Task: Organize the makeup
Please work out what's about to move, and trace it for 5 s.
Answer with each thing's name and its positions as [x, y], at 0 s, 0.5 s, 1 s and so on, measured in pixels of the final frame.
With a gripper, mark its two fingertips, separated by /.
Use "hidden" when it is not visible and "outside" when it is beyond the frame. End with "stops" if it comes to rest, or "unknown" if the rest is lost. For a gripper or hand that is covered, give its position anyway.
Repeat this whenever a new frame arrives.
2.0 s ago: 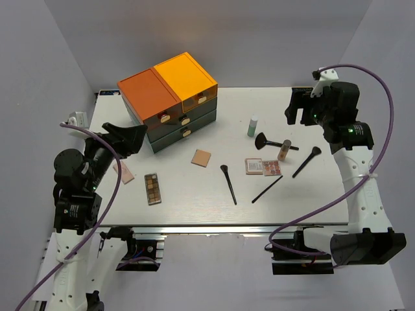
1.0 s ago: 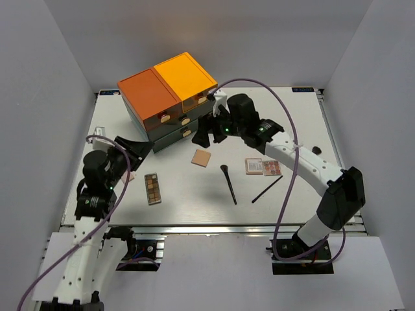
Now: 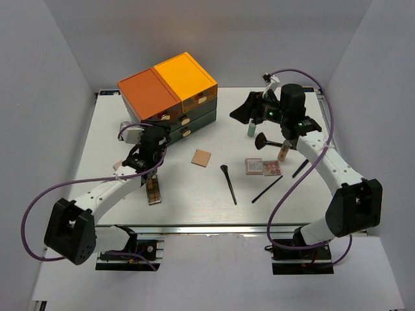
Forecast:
clear drawer with gold handle (red-orange compartment): [158, 109] [158, 109] [158, 109] [166, 121] [171, 128] stops
beige foundation bottle: [284, 150] [284, 150] [284, 150] [284, 150] [284, 150] [284, 150] [284, 150] [284, 150] [276, 145] [237, 120] [201, 117]
robot's left gripper: [162, 132]/[165, 120] [161, 127]/[164, 115] [161, 119]/[162, 114] [171, 131]/[172, 126] [177, 145]/[179, 135] [175, 151]/[182, 136] [156, 156]/[169, 145] [147, 157]/[161, 147] [141, 157]/[156, 146] [140, 154]/[155, 145] [135, 145]/[151, 136]
robot's right gripper: [230, 114]/[239, 112] [233, 116]/[242, 115] [235, 118]/[245, 117] [236, 121]/[245, 119] [235, 124]/[246, 122] [253, 137]/[269, 128] [275, 143]/[292, 137] [279, 148]/[293, 143] [281, 148]/[288, 146] [245, 118]/[249, 114] [178, 108]/[181, 104]

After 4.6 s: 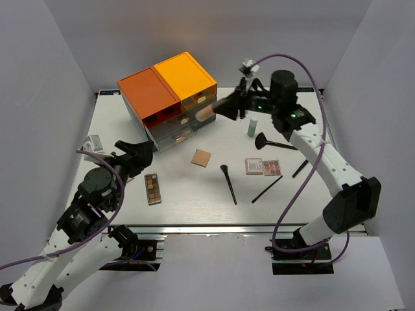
beige foundation bottle: [210, 110] [197, 121] [183, 131] [175, 137] stops
mint green bottle with white cap: [252, 126] [252, 126] [252, 126] [252, 126] [252, 126] [251, 126] [241, 118] [203, 103] [166, 128] [164, 124] [163, 120]
robot's left gripper: [136, 150]/[152, 141] [140, 141]/[157, 133] [166, 130]/[184, 126] [172, 133]/[188, 129] [172, 139]/[187, 134] [170, 141]/[185, 135] [166, 143]/[181, 137] [162, 157]/[169, 151] [162, 163]/[167, 158] [172, 160]/[173, 159] [174, 153]/[174, 153]
robot's right gripper: [214, 108]/[218, 104] [172, 119]/[175, 116] [172, 107]/[178, 101] [239, 112]/[254, 107] [245, 123]/[260, 117] [248, 123]/[256, 120] [246, 115]/[252, 113] [199, 102]/[202, 99] [168, 122]/[172, 119] [165, 121]/[172, 115] [212, 94]/[212, 94]

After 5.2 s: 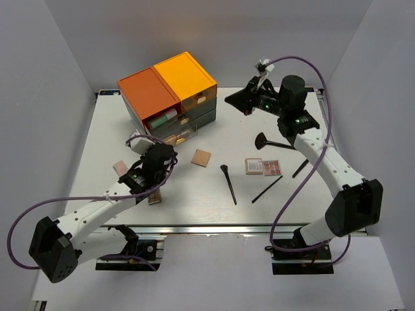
clear drawer with gold handle (red-orange compartment): [172, 130] [168, 124] [162, 115] [158, 109] stops
clear drawer with gold handle (yellow compartment): [193, 91] [193, 91] [193, 91] [193, 91] [193, 91] [193, 91] [193, 91] [194, 89] [203, 97] [213, 106] [214, 107]
robot's left gripper: [170, 146]/[170, 146] [174, 143]/[174, 143] [156, 129]/[156, 129] [157, 124]/[157, 124] [154, 136]/[164, 123] [146, 153]/[155, 140] [142, 160]/[152, 145] [143, 161]/[152, 147] [144, 163]/[153, 148] [146, 173]/[157, 158] [143, 179]/[160, 167]
robot's right gripper: [224, 98]/[224, 98] [234, 109]/[234, 109] [237, 115]/[237, 115] [230, 121]/[235, 118] [196, 105]/[204, 107] [193, 105]/[200, 108] [195, 100]/[200, 102] [198, 96]/[204, 98] [206, 104]/[211, 106] [217, 117]/[226, 119] [231, 138]/[243, 133]

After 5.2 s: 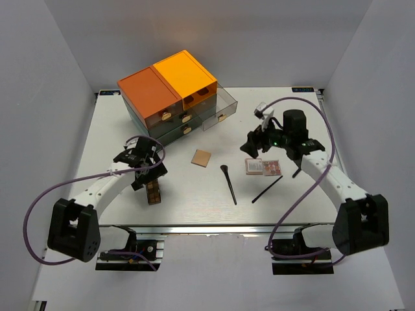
long brown eyeshadow palette: [153, 189] [153, 189] [170, 179] [190, 149] [218, 91] [211, 106] [210, 108] stops
robot's left gripper: [143, 185]/[161, 175] [144, 190]/[163, 184] [150, 187]/[161, 182] [185, 141]/[197, 140] [215, 75]/[228, 80] [207, 89]/[220, 97] [202, 80]/[216, 85] [131, 121]/[148, 114] [134, 155]/[149, 143] [136, 159]/[151, 147] [137, 161]/[151, 150]
robot's right gripper: [240, 147]/[252, 134] [245, 157]/[255, 141] [248, 151]/[260, 136] [261, 136]/[261, 136] [265, 134]/[265, 134] [259, 148]/[270, 135] [261, 159]/[266, 142] [257, 167]/[258, 150] [251, 168]/[251, 151] [252, 169]/[251, 153] [253, 173]/[252, 156]

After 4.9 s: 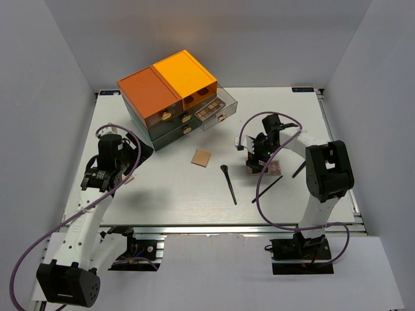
robot's right gripper: [253, 172]/[252, 156] [253, 173]/[252, 157] [253, 176]/[253, 160] [253, 176]/[254, 159] [253, 175]/[255, 159] [253, 177]/[255, 161] [252, 175]/[255, 158] [254, 181]/[257, 164] [255, 181]/[258, 164] [253, 178]/[256, 161] [251, 178]/[255, 161]

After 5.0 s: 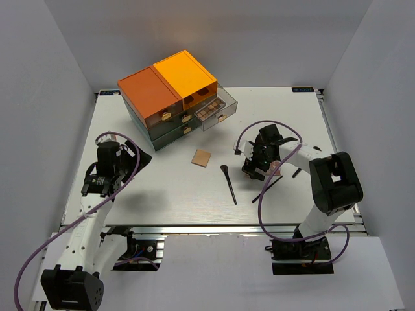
square pink compact with white label: [255, 171] [254, 170] [254, 169] [253, 168] [252, 164] [248, 147] [225, 107] [206, 88] [208, 105] [210, 109] [210, 110]
robot's left gripper: [135, 168]/[150, 157] [135, 169]/[150, 158] [135, 169]/[150, 158] [135, 169]/[150, 157] [135, 169]/[150, 157] [135, 169]/[150, 157] [136, 168]/[150, 157] [134, 169]/[148, 157] [135, 170]/[149, 158] [127, 176]/[142, 164] [119, 174]/[135, 164]
robot's right gripper: [251, 178]/[255, 161] [250, 178]/[253, 162] [250, 177]/[254, 162] [250, 175]/[253, 162] [249, 174]/[253, 162] [245, 160]/[250, 146] [216, 108]/[225, 92] [200, 93]/[213, 84] [201, 107]/[214, 95] [230, 107]/[239, 92] [241, 141]/[249, 128]

